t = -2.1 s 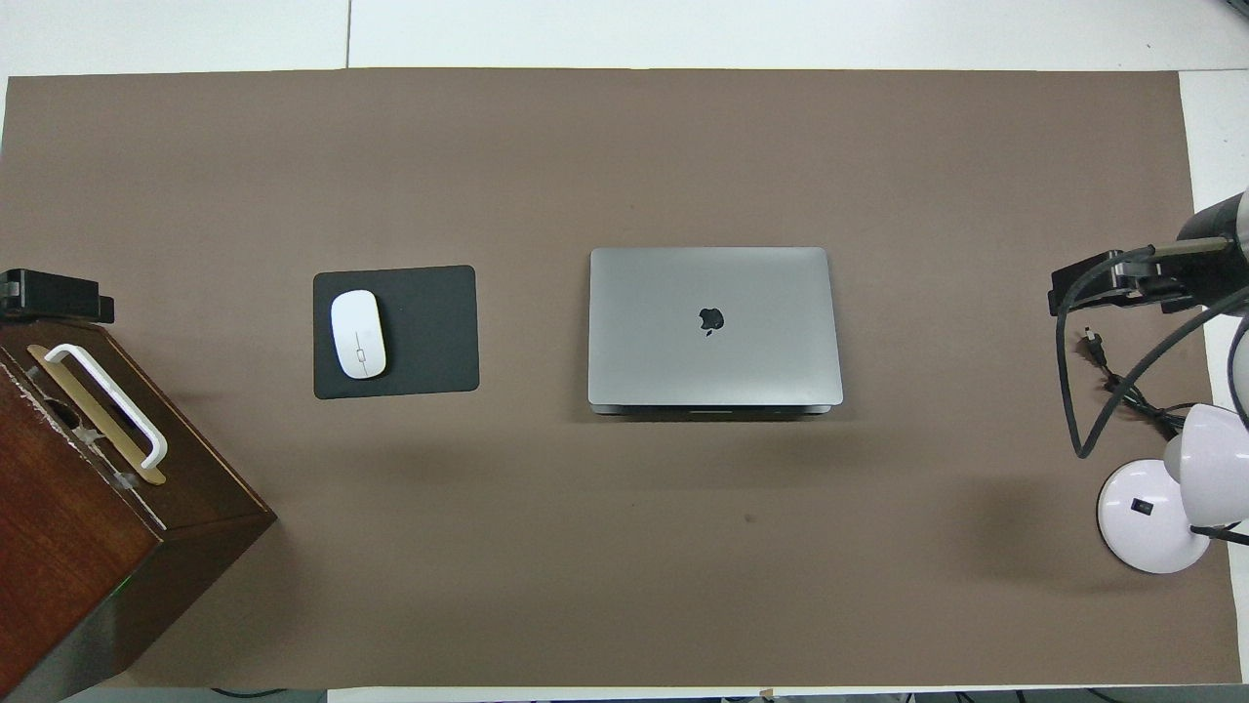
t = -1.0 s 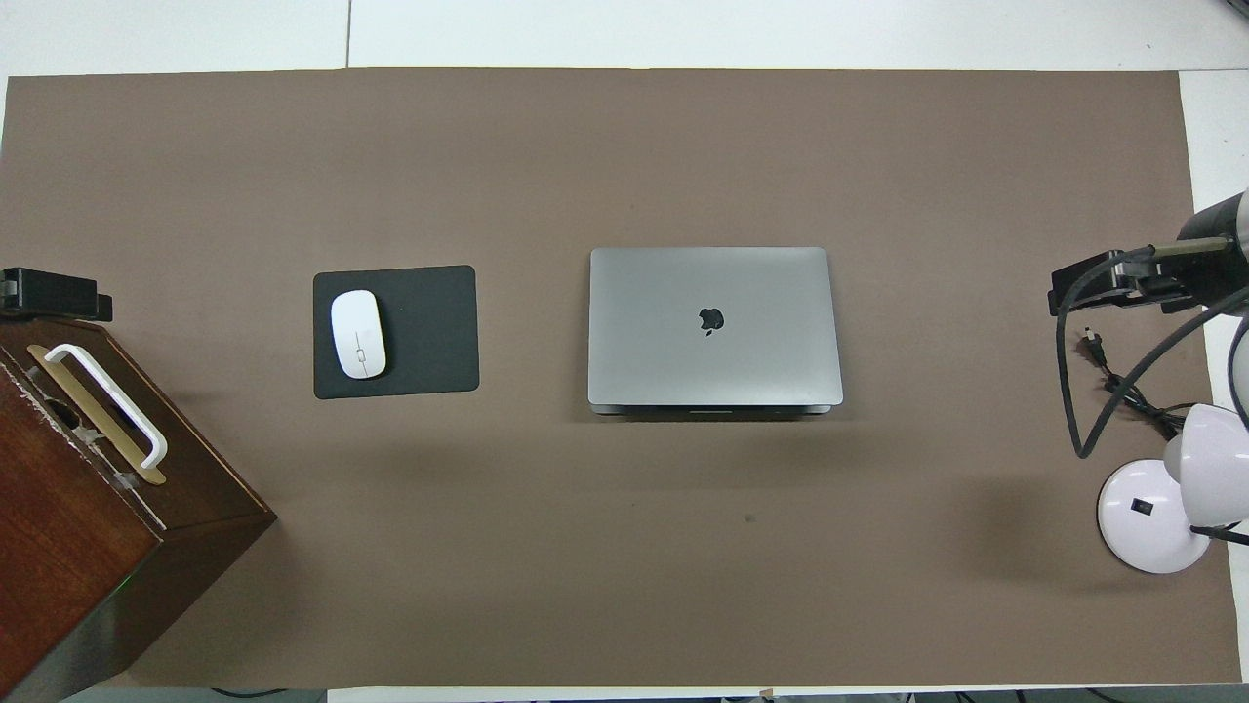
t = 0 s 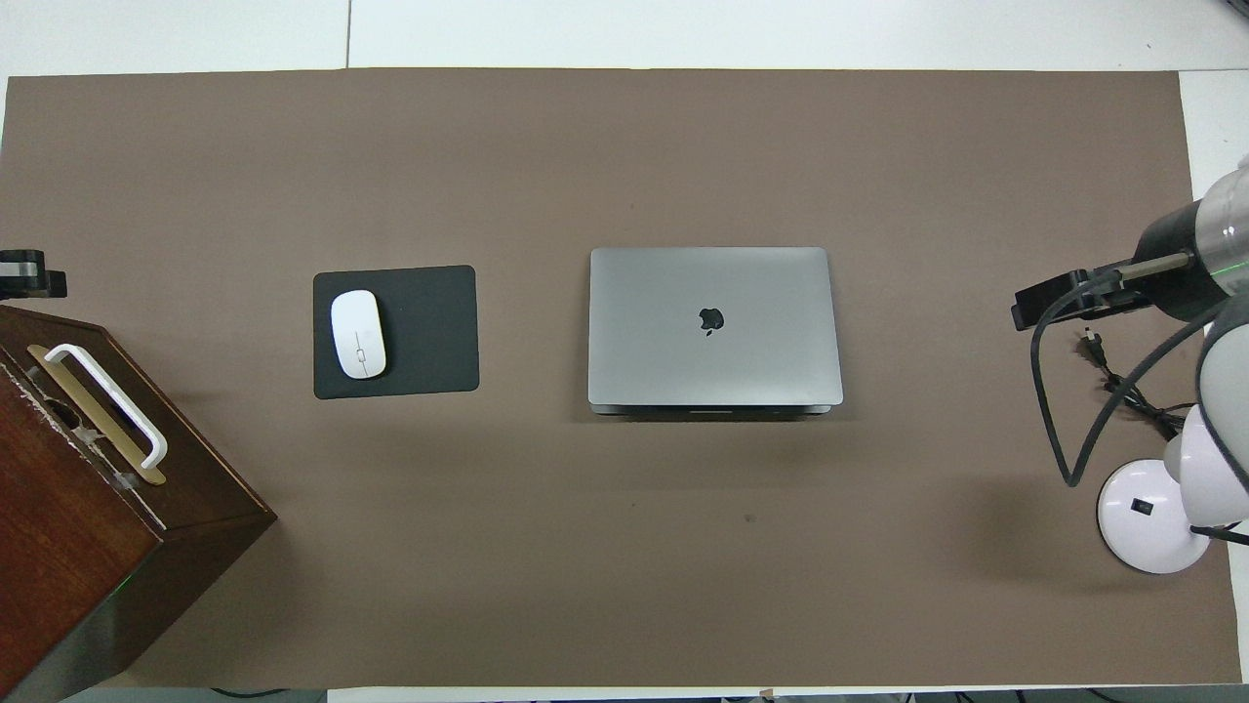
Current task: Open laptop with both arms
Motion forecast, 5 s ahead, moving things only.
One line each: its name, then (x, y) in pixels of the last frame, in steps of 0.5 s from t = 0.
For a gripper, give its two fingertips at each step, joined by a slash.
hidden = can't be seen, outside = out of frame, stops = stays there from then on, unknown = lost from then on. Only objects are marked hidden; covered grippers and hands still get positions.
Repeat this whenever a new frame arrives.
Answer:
robot's left gripper: (52, 281)/(51, 281) (88, 270)/(87, 270) (238, 330)/(237, 330) (371, 372)/(370, 372) (448, 404)/(447, 404) (493, 411)/(492, 410) (545, 419)/(544, 419) (580, 459)/(579, 459) (591, 469)/(590, 469) (608, 445)/(607, 444) (613, 421)/(612, 421)
robot's right gripper: (1120, 301)/(1021, 318) (1056, 338)/(964, 361) (1016, 373)/(929, 399) (938, 381)/(860, 420) (881, 389)/(812, 436) (837, 405)/(784, 461) (821, 405)/(775, 464) (804, 403)/(760, 460) (797, 400)/(756, 456) (792, 389)/(755, 448) (784, 386)/(748, 444)

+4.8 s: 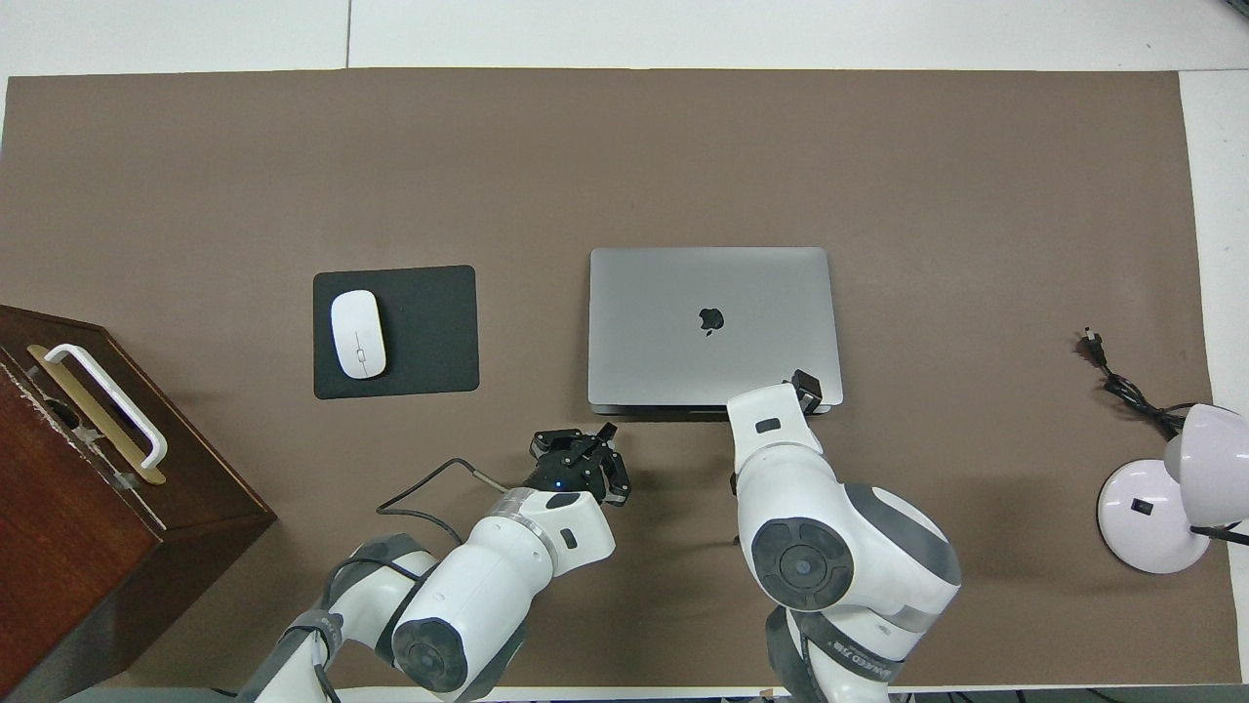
robot's left gripper: (612, 425)/(611, 425) (612, 412)/(611, 412) (612, 397)/(611, 397) stops
robot's right gripper: (788, 386)/(752, 445) (783, 386)/(747, 444) (784, 386)/(747, 444) (787, 380)/(750, 437) (787, 359)/(752, 418) (789, 338)/(753, 397) (792, 326)/(755, 386) (811, 271)/(770, 335) (862, 215)/(814, 286) (889, 180)/(835, 250) (902, 149)/(840, 214)

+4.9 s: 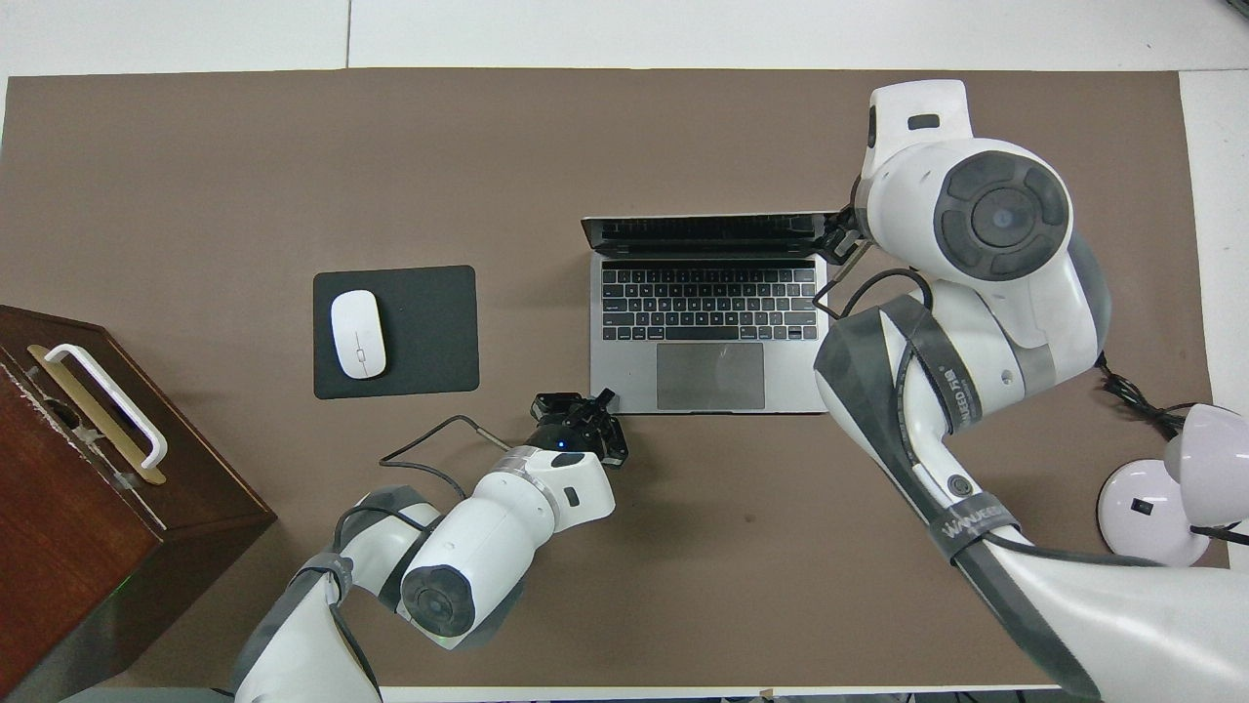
robot's left gripper: (610, 392)/(609, 392) (610, 392)/(609, 392) (610, 391)/(609, 391) (608, 371)/(607, 371) (599, 355)/(598, 355) (584, 334)/(583, 333) (565, 313)/(564, 313) (510, 298)/(510, 298) (371, 296)/(370, 296) (204, 292)/(203, 292) (56, 301)/(55, 300)
robot's right gripper: (896, 157)/(836, 223) (911, 132)/(846, 195) (915, 130)/(848, 186) (915, 151)/(847, 206) (965, 196)/(888, 252) (1019, 267)/(927, 298) (1060, 296)/(966, 319) (1075, 312)/(979, 332) (1096, 325)/(999, 343) (1117, 319)/(1018, 331) (1120, 320)/(1017, 331)

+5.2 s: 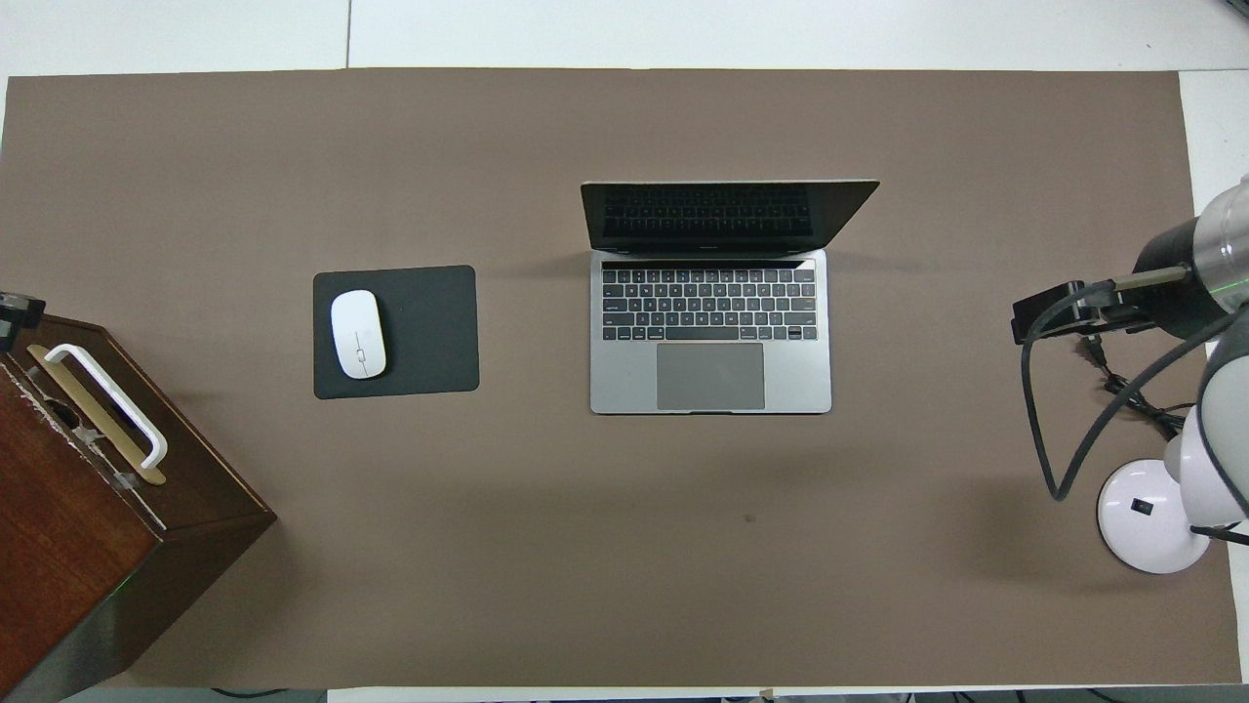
robot's left gripper: (28, 310)/(27, 310) outside outside (6, 341)/outside (20, 335)/outside (29, 334)/outside (12, 329)/outside (40, 324)/outside (44, 315)/outside (55, 307)/outside (61, 301)/outside

